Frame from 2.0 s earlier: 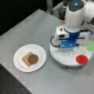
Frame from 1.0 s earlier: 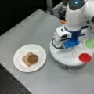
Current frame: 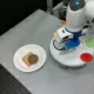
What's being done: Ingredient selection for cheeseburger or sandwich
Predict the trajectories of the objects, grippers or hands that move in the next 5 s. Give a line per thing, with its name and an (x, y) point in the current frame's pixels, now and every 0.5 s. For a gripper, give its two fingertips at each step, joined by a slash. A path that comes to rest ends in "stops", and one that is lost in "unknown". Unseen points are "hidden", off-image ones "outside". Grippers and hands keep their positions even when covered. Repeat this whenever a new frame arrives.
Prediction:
yellow cheese slice: (58, 35) (56, 38) stops
red tomato slice: (87, 57) (89, 54) (90, 53) (90, 53) stops
green lettuce leaf: (90, 42) (88, 39) stops
gripper: (66, 48)/(77, 44) (67, 49)/(78, 44) (67, 49)/(78, 44) (67, 49)/(78, 44) (68, 48)/(79, 43) (68, 47)/(81, 44) (68, 43)/(81, 41) (66, 38)/(80, 38) (63, 35)/(76, 38) (56, 34)/(69, 38) (51, 28)/(62, 32)

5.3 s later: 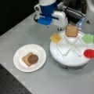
gripper: (49, 27)/(59, 30) (48, 28)/(56, 29) (49, 28)/(57, 27) (50, 32)/(57, 29) (49, 35)/(55, 31) (50, 35)/(54, 29) (52, 36)/(55, 30) (53, 37)/(56, 31) (53, 38)/(57, 31) (53, 38)/(57, 31) (54, 36)/(56, 33)

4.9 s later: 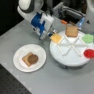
yellow cheese slice: (56, 38) (56, 37) (56, 37) (53, 35) (47, 33) (42, 33) (36, 39) (32, 46) (31, 51) (30, 52) (29, 54)
gripper: (54, 37)/(56, 33) (54, 35)/(55, 35) (54, 35)/(54, 35) (50, 33)/(50, 32) (45, 30)/(45, 30) (39, 30)/(39, 29) (34, 37)/(34, 37) (30, 43)/(30, 43) (30, 48)/(30, 48) (29, 49)/(30, 49) (27, 52)/(27, 52)

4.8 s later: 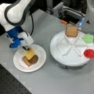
yellow cheese slice: (30, 54) (29, 55) (29, 56) (29, 57) (29, 57) (29, 57) (29, 57) (30, 58) (30, 59) stops
gripper: (28, 51)/(28, 51) (27, 53)/(27, 53) (27, 54)/(27, 54) (27, 54)/(28, 54) (27, 54)/(28, 54) (27, 54)/(28, 54) (28, 54)/(28, 54) (26, 54)/(29, 54) (24, 53)/(30, 53) (27, 47)/(33, 48) (36, 42)/(44, 45)

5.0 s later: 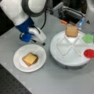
gripper: (36, 42)/(44, 45) (48, 36)/(57, 40) (61, 34)/(71, 38) (67, 34)/(78, 39) (69, 37)/(80, 43) (67, 38)/(78, 43) (67, 41)/(78, 46) (67, 41)/(78, 47) stops

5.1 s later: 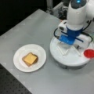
red tomato slice: (90, 54) (90, 54) (90, 54) (90, 53) (90, 51) (91, 48) (91, 47) (91, 47) (91, 46) (91, 45) (91, 43)
brown bread slice: hidden hidden hidden hidden hidden hidden hidden (64, 33) (63, 33) (62, 33) (60, 35)
gripper: (66, 42)/(78, 48) (66, 43)/(78, 47) (66, 43)/(78, 47) (66, 43)/(78, 47) (65, 44)/(78, 46) (66, 43)/(79, 44) (66, 44)/(79, 44) (67, 46)/(80, 46) (66, 46)/(79, 45) (66, 46)/(79, 44) (66, 47)/(78, 44)

